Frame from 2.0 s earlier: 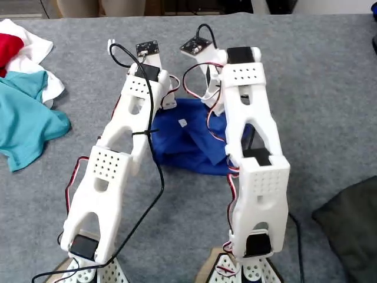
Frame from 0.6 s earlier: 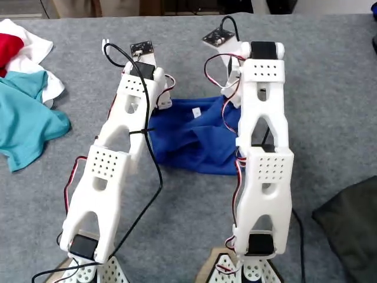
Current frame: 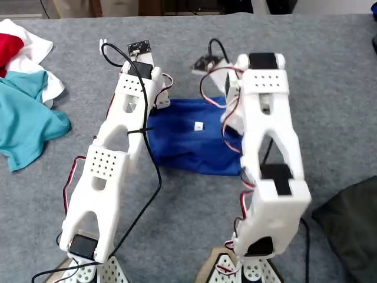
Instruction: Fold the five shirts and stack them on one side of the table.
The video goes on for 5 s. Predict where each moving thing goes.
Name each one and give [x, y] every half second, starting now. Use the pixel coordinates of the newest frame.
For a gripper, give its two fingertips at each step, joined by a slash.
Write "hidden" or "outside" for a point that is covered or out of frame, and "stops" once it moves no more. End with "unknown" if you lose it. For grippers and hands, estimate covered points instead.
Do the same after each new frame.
right gripper: [231, 131]/[237, 133] [240, 165]/[246, 167] [246, 138]/[251, 137] [234, 117]/[239, 117] [234, 102]/[240, 103] [238, 97]/[245, 99] [235, 104]/[247, 105] [233, 106]/[246, 106] [234, 104]/[247, 103] [230, 110]/[243, 109] [232, 106]/[238, 106]

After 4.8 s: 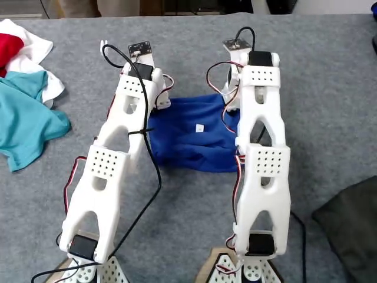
left gripper: [156, 117]/[151, 116] [156, 117]/[151, 116] [156, 117]/[151, 116] [156, 117]/[151, 116] [150, 112]/[141, 113] [144, 107]/[130, 111] [113, 123]/[102, 126] [86, 138]/[79, 141] [81, 146]/[74, 149] stops
right gripper: [230, 110]/[239, 110] [233, 100]/[238, 100] [234, 93]/[239, 93] [237, 90]/[249, 89] [223, 113]/[235, 112] [209, 137]/[221, 136] [212, 149]/[223, 146] [214, 159]/[225, 156] [220, 164]/[231, 161] [231, 167]/[242, 165] [230, 165]/[241, 164]

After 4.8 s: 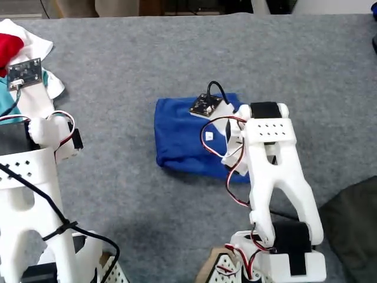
right gripper: [234, 171]/[245, 169] [224, 157]/[235, 157] [216, 146]/[226, 147] [213, 145]/[223, 146] [210, 145]/[220, 146] [211, 143]/[220, 144] [216, 137]/[224, 139] [221, 132]/[227, 134] [220, 134]/[227, 136] [217, 138]/[227, 140] [212, 143]/[222, 143]

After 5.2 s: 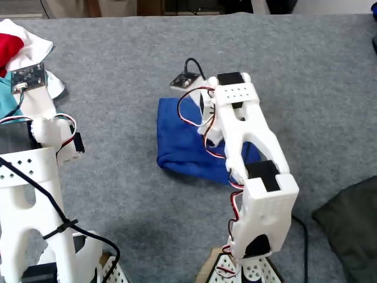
left gripper: [83, 150]/[76, 153] [83, 150]/[76, 153] [83, 150]/[76, 153] [83, 150]/[76, 153] [83, 150]/[76, 153] [82, 148]/[75, 151] [110, 129]/[102, 131] [140, 110]/[133, 112] [136, 110]/[129, 111] [133, 109]/[125, 110] [102, 137]/[95, 140]
right gripper: [209, 145]/[219, 145] [209, 146]/[219, 144] [211, 147]/[220, 145] [214, 144]/[222, 143] [217, 141]/[224, 142] [224, 135]/[233, 138] [240, 134]/[251, 137] [250, 142]/[262, 144] [246, 147]/[261, 148] [242, 153]/[261, 152] [227, 155]/[251, 159]

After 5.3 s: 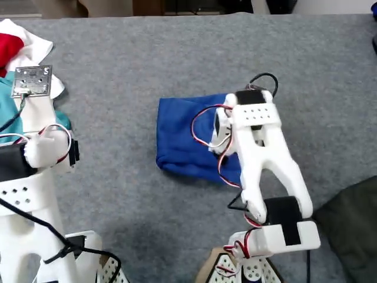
blue shirt: [207, 139] [207, 139] [204, 134] [210, 127] [219, 114] [271, 104] [348, 135] [356, 175] [357, 207] [352, 219] [352, 222]
grey felt mat: [188, 150] [188, 150] [188, 150] [189, 144] [190, 136] stops
left gripper: [78, 159]/[71, 164] [78, 157]/[72, 161] [78, 139]/[72, 141] [77, 139]/[70, 141] [75, 141]/[69, 144] [73, 146]/[67, 153] [73, 146]/[67, 153] [73, 147]/[67, 153] [65, 147]/[59, 155] [53, 147]/[48, 156] [54, 146]/[49, 154]
right gripper: [216, 155]/[243, 163] [216, 150]/[234, 173] [204, 148]/[220, 173] [217, 136]/[228, 148] [240, 116]/[246, 121] [273, 94]/[279, 97] [363, 130]/[369, 134] [371, 168]/[374, 175] [365, 203]/[370, 217] [335, 211]/[345, 229] [296, 184]/[306, 196]

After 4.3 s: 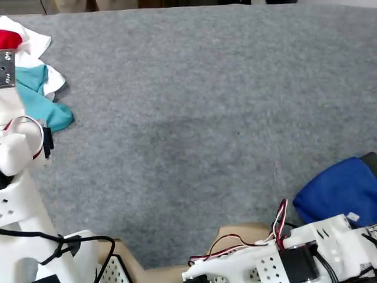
blue shirt: [352, 218] [352, 221] [352, 224] [349, 225] stops
left gripper: [53, 147]/[47, 156] [54, 147]/[48, 155] [55, 146]/[50, 153] [68, 139]/[63, 146] [83, 125]/[77, 129] [92, 119]/[86, 122] [113, 148]/[107, 149] [121, 158]/[115, 159] [122, 130]/[116, 130] [124, 118]/[118, 118] [127, 130]/[120, 130]
right gripper: [350, 222]/[361, 242] [312, 194]/[321, 209] [273, 167]/[282, 176] [243, 107]/[256, 108] [253, 78]/[262, 79] [254, 97]/[261, 99] [264, 131]/[271, 133] [280, 146]/[287, 149] [284, 118]/[291, 121] [292, 106]/[299, 109] [310, 120]/[317, 123]

